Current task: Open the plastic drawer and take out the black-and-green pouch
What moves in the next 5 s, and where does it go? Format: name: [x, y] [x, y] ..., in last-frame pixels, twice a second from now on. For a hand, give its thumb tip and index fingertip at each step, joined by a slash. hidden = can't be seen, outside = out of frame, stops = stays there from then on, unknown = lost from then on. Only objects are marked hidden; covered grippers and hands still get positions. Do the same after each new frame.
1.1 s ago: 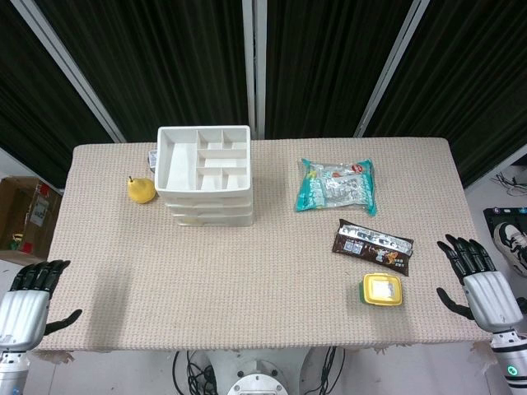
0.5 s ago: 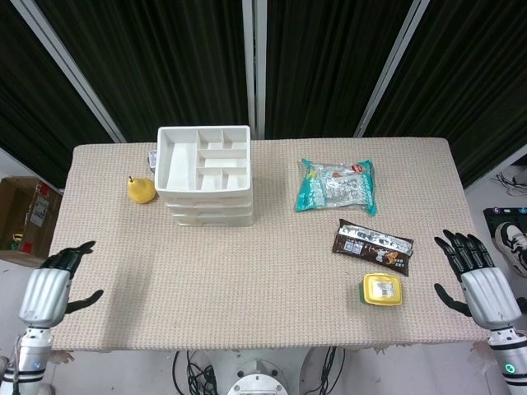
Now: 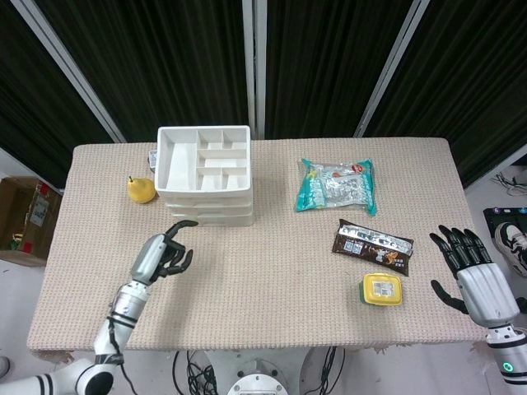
clear plastic drawer: [205, 184] [205, 184] [205, 184] [205, 184] [205, 184] [206, 192] [206, 198] [206, 198] [206, 201] [207, 208] [208, 221]
black-and-green pouch: hidden hidden hidden hidden hidden hidden [211, 197] [211, 197] [211, 201] [212, 208] [213, 219]
small yellow toy: hidden hidden hidden hidden hidden [187, 197] [187, 202] [185, 202] [185, 205] [185, 213] [185, 226]
small red toy: hidden hidden hidden hidden hidden hidden [230, 198] [230, 198] [230, 202] [230, 210] [231, 222]
teal binder clip: hidden hidden hidden hidden hidden hidden hidden hidden hidden [195, 203] [197, 215]
left robot hand: [192, 251]/[198, 223] [213, 238]/[214, 209] [219, 232]/[217, 203] [220, 227]/[220, 203] [216, 222]/[220, 203] [216, 233]/[221, 213] [212, 245]/[214, 220] [197, 249]/[197, 214] [191, 246]/[192, 211] [194, 249]/[196, 227] [194, 268]/[198, 244]
right robot hand: [432, 281]/[431, 234] [433, 281]/[432, 233] [436, 281]/[435, 233] [437, 281]/[436, 233] [437, 281]/[436, 233] [436, 282]/[435, 235] [437, 283]/[436, 235] [439, 279]/[439, 232] stops

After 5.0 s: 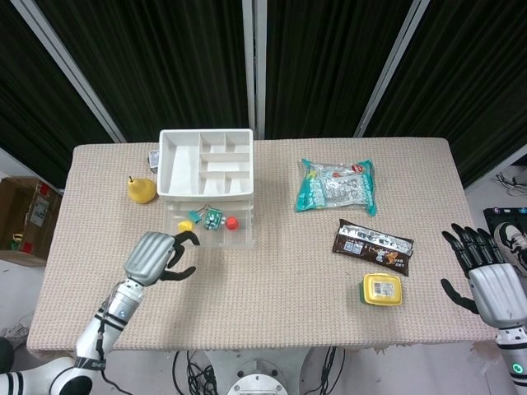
black-and-green pouch: [213, 219] [212, 220] [212, 220] [212, 220] [212, 221] [215, 221] [215, 220] [206, 228] [210, 283] [227, 293] [234, 304]
left robot hand: [194, 268]/[198, 244] [187, 274]/[194, 229] [195, 246]/[206, 218] [209, 232]/[225, 206] [208, 234]/[223, 209] [207, 234]/[221, 209] [208, 230]/[220, 209] [199, 240]/[211, 218] [203, 291]/[217, 274] [216, 299]/[230, 277] [169, 294]/[176, 260]

